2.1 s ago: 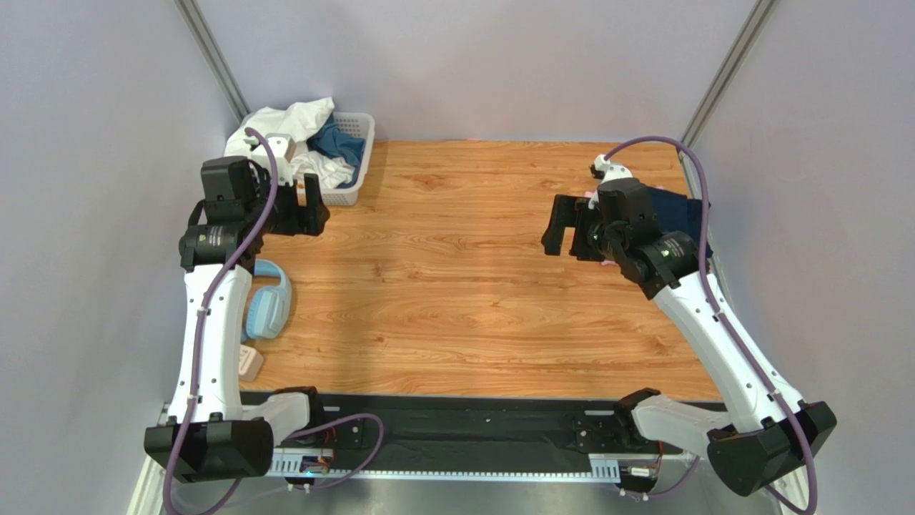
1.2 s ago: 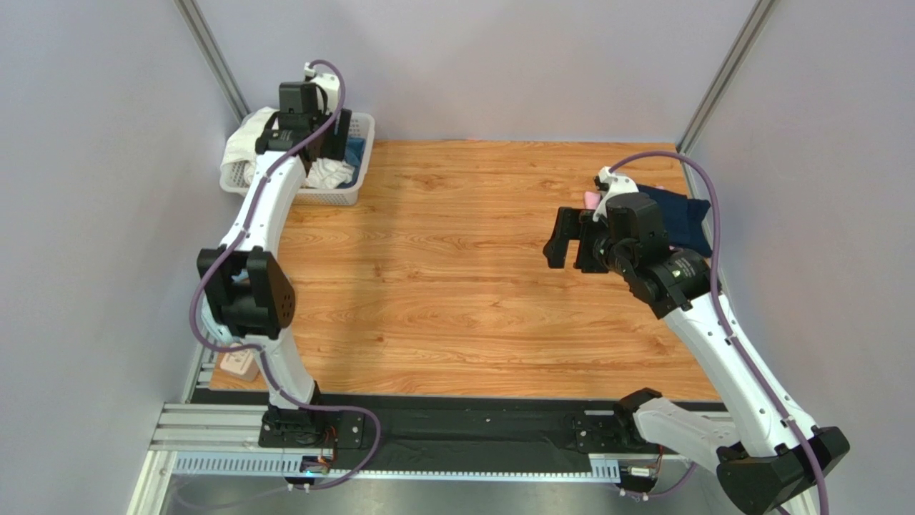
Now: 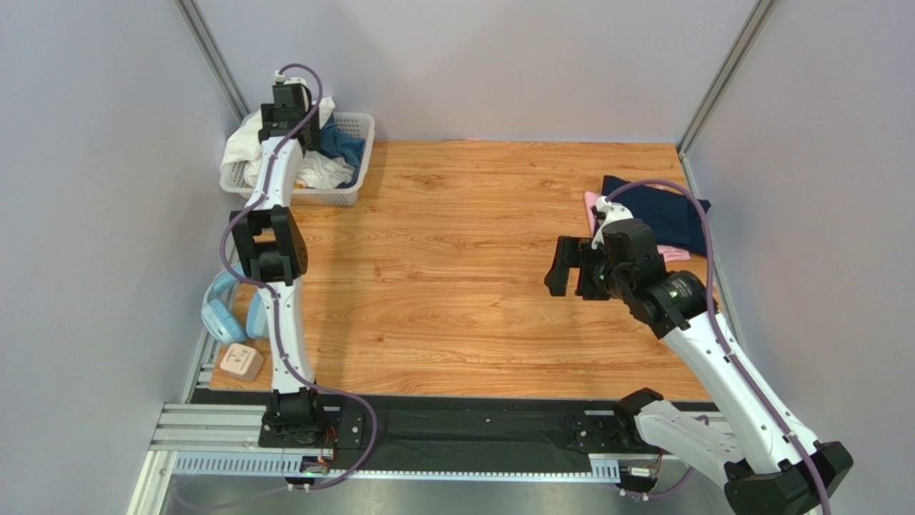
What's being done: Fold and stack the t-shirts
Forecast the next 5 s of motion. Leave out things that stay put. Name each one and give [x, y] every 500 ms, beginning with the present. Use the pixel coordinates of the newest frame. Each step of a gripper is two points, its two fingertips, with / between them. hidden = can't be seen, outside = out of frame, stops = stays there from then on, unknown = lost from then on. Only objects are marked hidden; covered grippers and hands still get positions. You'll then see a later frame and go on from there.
white t-shirt: [286, 146] [286, 146] [289, 148] [356, 146] [407, 218] [455, 281] [438, 209] [480, 240] [550, 217] [440, 275] [409, 261]
robot's left gripper: [274, 143]/[305, 142] [284, 141]/[284, 141] [317, 169]/[317, 169] [322, 51]/[322, 51] [382, 106]/[382, 106] [452, 144]/[452, 144] [423, 117]/[423, 117] [526, 104]/[526, 104] [521, 121]/[521, 121] [408, 143]/[408, 143] [414, 145]/[414, 145]
robot's right gripper: [546, 281]/[588, 282] [545, 286]/[586, 286] [543, 291]/[583, 291] [544, 303]/[583, 299] [541, 309]/[578, 304] [546, 307]/[583, 301] [545, 304]/[583, 299] [554, 300]/[592, 295] [559, 302]/[598, 297] [551, 293]/[592, 291] [519, 278]/[558, 280]

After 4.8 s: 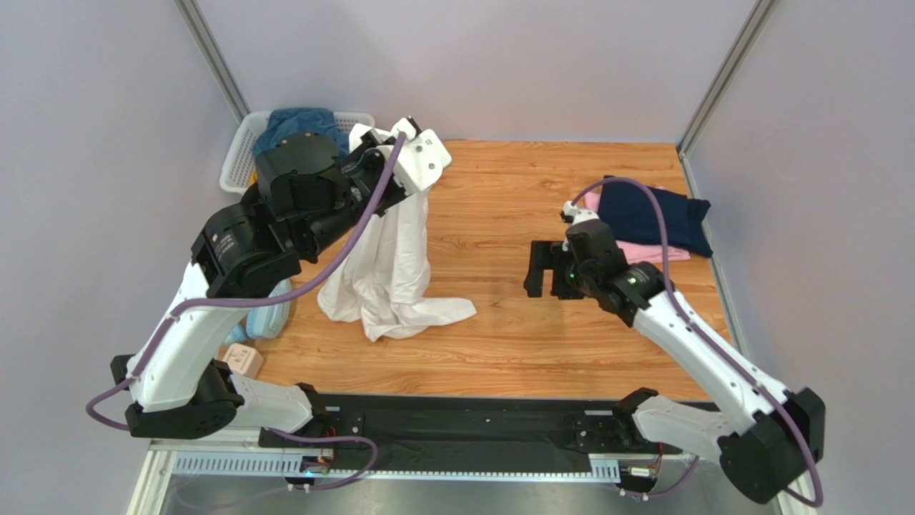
white t-shirt: [389, 267] [454, 246] [464, 289] [463, 288] [459, 280] [453, 279] [448, 279] [446, 279] [445, 280] [454, 288] [447, 287]
robot's left gripper: [411, 149]/[411, 149] [450, 153]/[450, 153] [454, 174]/[454, 174] [451, 166]/[451, 166] [451, 142]/[451, 142] [429, 137]/[429, 137] [415, 139]/[415, 139] [409, 140]/[409, 140] [408, 147]/[408, 147] [405, 147]/[405, 147] [400, 145]/[400, 145]
robot's right gripper: [526, 284]/[567, 284] [498, 232]/[533, 237] [513, 261]/[548, 266] [504, 322]/[540, 309] [481, 362]/[518, 335] [466, 371]/[500, 341] [463, 378]/[496, 351] [470, 363]/[490, 350] [480, 355]/[481, 354] [481, 331]/[500, 321] [477, 351]/[505, 335]

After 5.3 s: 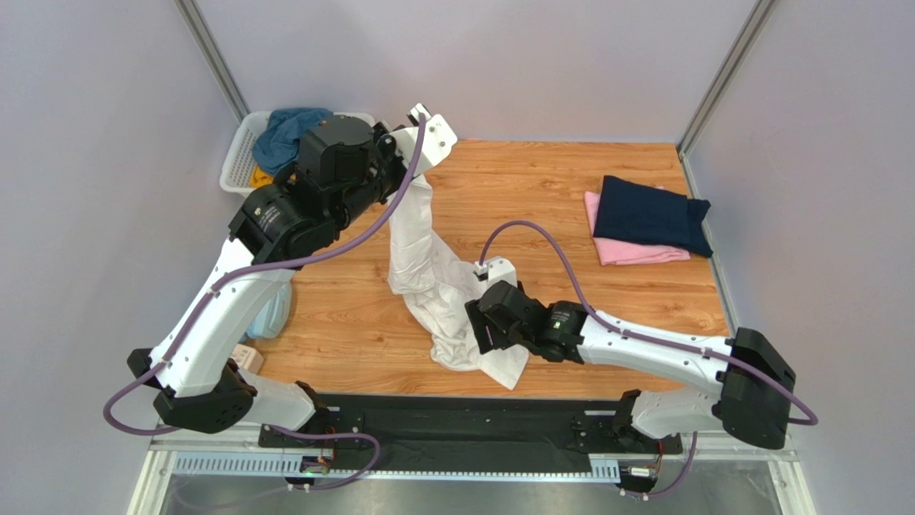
white t-shirt: [443, 286] [443, 286] [443, 286] [443, 286] [446, 286] [448, 284] [446, 282] [446, 283] [446, 283] [447, 280] [466, 265]
robot's left gripper: [399, 148]/[399, 148] [399, 151]/[399, 151] [400, 151]/[400, 151] [402, 153]/[402, 153] [402, 153]/[402, 153] [396, 144]/[396, 144] [402, 158]/[402, 158] [404, 166]/[404, 166] [404, 166]/[404, 166] [404, 167]/[404, 167] [360, 124]/[360, 124]
robot's right gripper: [477, 336]/[504, 323] [466, 321]/[483, 313] [470, 315]/[484, 309] [475, 309]/[475, 309] [493, 276]/[493, 276] [516, 258]/[516, 258] [523, 277]/[527, 276] [503, 286]/[530, 281] [495, 288]/[521, 283] [500, 279]/[500, 279] [574, 186]/[574, 186]

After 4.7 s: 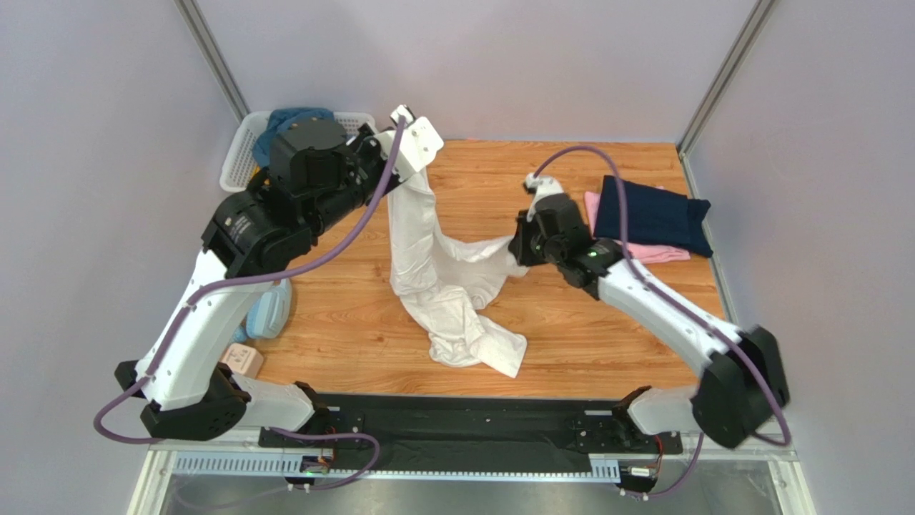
white t-shirt: [449, 276] [483, 255] [506, 290] [512, 326] [488, 333] [475, 302] [469, 283] stops
robot's left gripper: [396, 148]/[396, 148] [328, 166]/[328, 166] [286, 219]/[286, 219] [310, 273]/[310, 273] [357, 268]/[357, 268] [350, 230]/[350, 230] [337, 187]/[366, 214] [340, 201]/[370, 235] [348, 258]/[371, 288] [340, 270]/[364, 298] [335, 296]/[358, 322]
robot's right gripper: [513, 246]/[513, 246] [632, 205]/[632, 205] [721, 237]/[721, 237] [672, 223]/[672, 223] [573, 196]/[573, 196] [541, 192]/[541, 192] [523, 166]/[557, 167] [522, 191]/[555, 195] [519, 302]/[541, 304] [533, 310]/[550, 313] [538, 312]/[554, 316]

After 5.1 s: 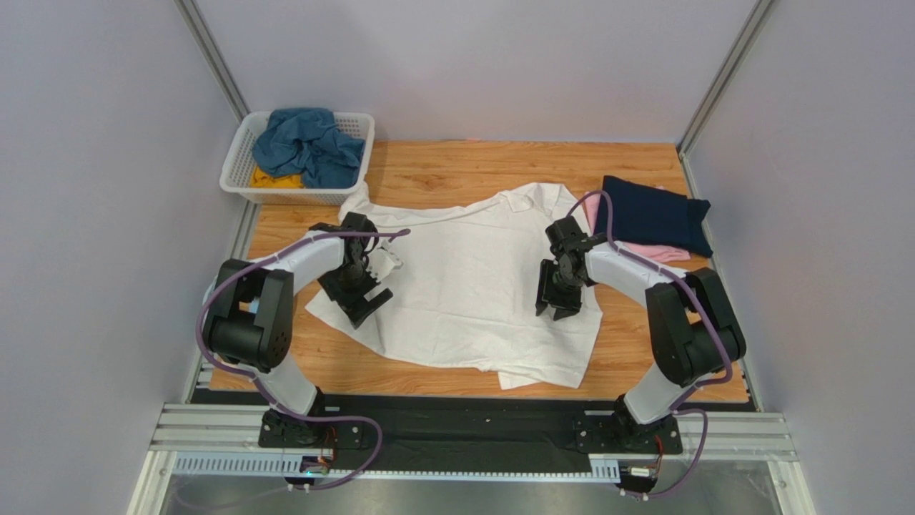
white t-shirt: [469, 286] [469, 286] [469, 286] [469, 286] [467, 286] [462, 286] [457, 287] [456, 288] [457, 289] [459, 294] [459, 306]
robot's left gripper: [335, 300]/[357, 326] [323, 324]/[345, 350] [333, 276]/[358, 299] [356, 298]/[378, 313] [342, 304]/[365, 314] [327, 324]/[350, 337] [325, 267]/[349, 283] [361, 258]/[381, 267] [353, 275]/[374, 286] [356, 292]/[376, 304] [354, 316]/[372, 331]
robot's right gripper: [538, 313]/[554, 316] [541, 311]/[556, 316] [542, 312]/[555, 316] [543, 310]/[555, 314] [545, 309]/[556, 313] [550, 307]/[559, 312] [556, 264]/[566, 269] [538, 241]/[545, 245] [546, 265]/[552, 268] [549, 266]/[554, 269] [560, 285]/[565, 287]

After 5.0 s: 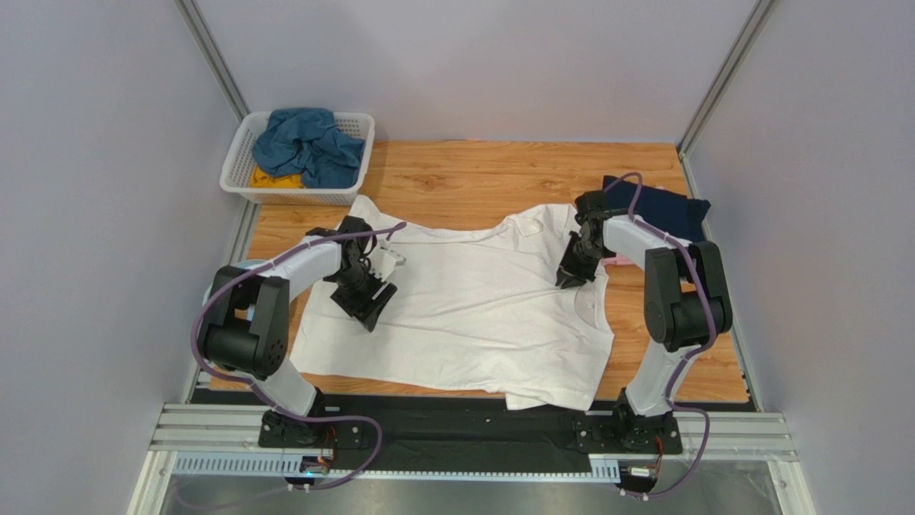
robot's left gripper: [354, 315]/[373, 329] [359, 270]/[378, 285] [371, 198]/[389, 208] [372, 205]/[389, 213] [382, 216]/[398, 237] [364, 253]/[383, 270] [357, 276]/[374, 293] [355, 294]/[370, 311] [351, 296]/[366, 314] [352, 293]/[367, 311] [349, 304]/[364, 322]
robot's right gripper: [559, 283]/[564, 286] [552, 253]/[561, 258] [544, 220]/[556, 226] [546, 230]/[558, 236] [547, 228]/[560, 234] [545, 222]/[558, 228] [541, 238]/[555, 245] [544, 265]/[558, 272] [540, 283]/[555, 288] [545, 334]/[560, 338] [549, 354]/[564, 358]

